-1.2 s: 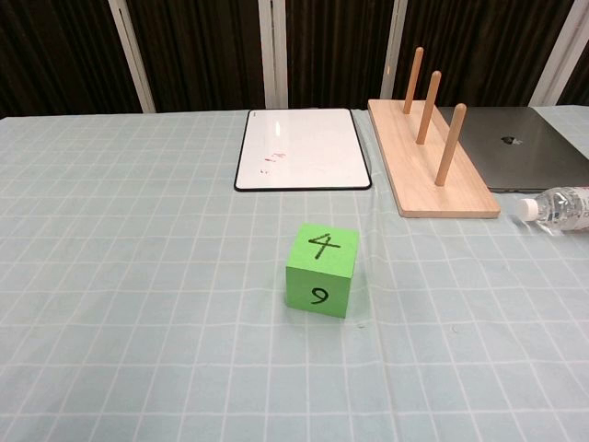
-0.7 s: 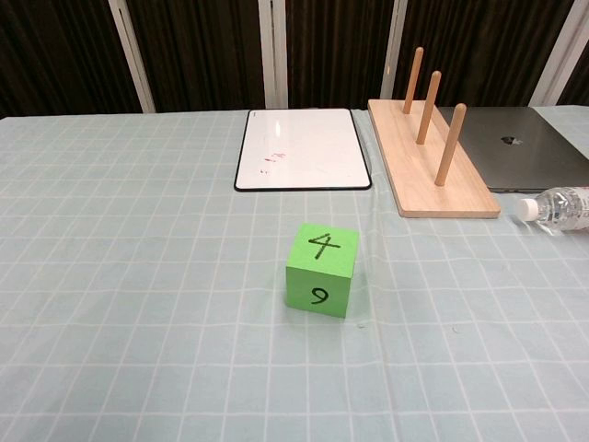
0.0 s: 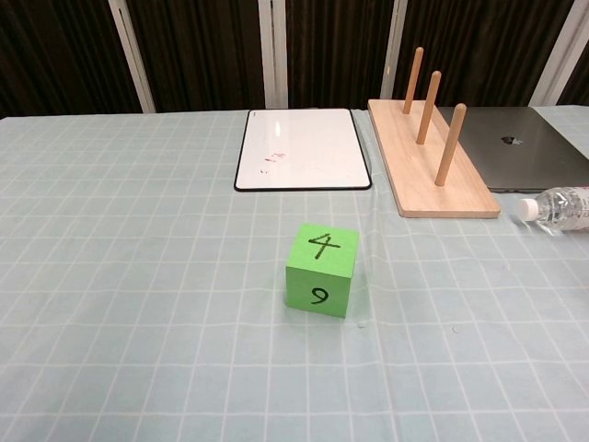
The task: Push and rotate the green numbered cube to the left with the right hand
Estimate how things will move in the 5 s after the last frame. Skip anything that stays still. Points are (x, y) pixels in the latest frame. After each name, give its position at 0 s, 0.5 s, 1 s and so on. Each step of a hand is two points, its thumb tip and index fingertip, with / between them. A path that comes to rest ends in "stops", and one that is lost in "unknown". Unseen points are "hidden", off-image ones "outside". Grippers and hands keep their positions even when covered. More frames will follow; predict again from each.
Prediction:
green numbered cube: (321, 270) (321, 270) (321, 270) (321, 270) (321, 270) (320, 268) (311, 261) (284, 265) (255, 274) (246, 277) (242, 281)
right robot hand: outside (587, 226)/(547, 216) (524, 247)/(479, 247) (452, 266)/(404, 275) (417, 253)/(376, 262) (396, 236)/(359, 244) (372, 224)/(339, 233) (330, 225)/(302, 231) (281, 230)/(254, 233) (243, 235)/(218, 241) (228, 243)/(203, 251)

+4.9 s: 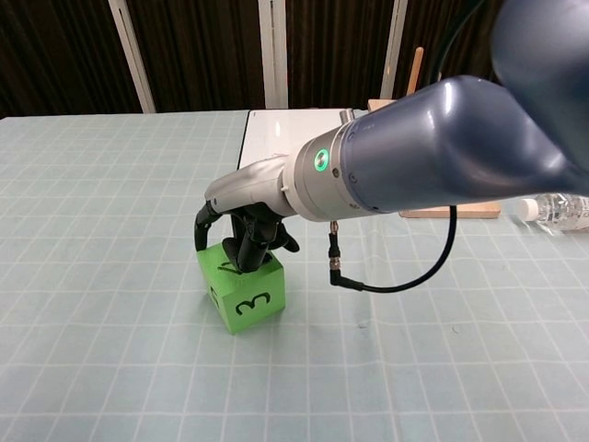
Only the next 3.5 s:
green numbered cube: (241, 280) (246, 285) (238, 291) (227, 296) stops
right robot hand: (226, 243)/(201, 250) (236, 245)/(211, 255) (222, 267)/(197, 283) (187, 264)/(166, 282) (233, 175)/(206, 159) (414, 130)/(390, 68) (536, 113)/(508, 35) outside

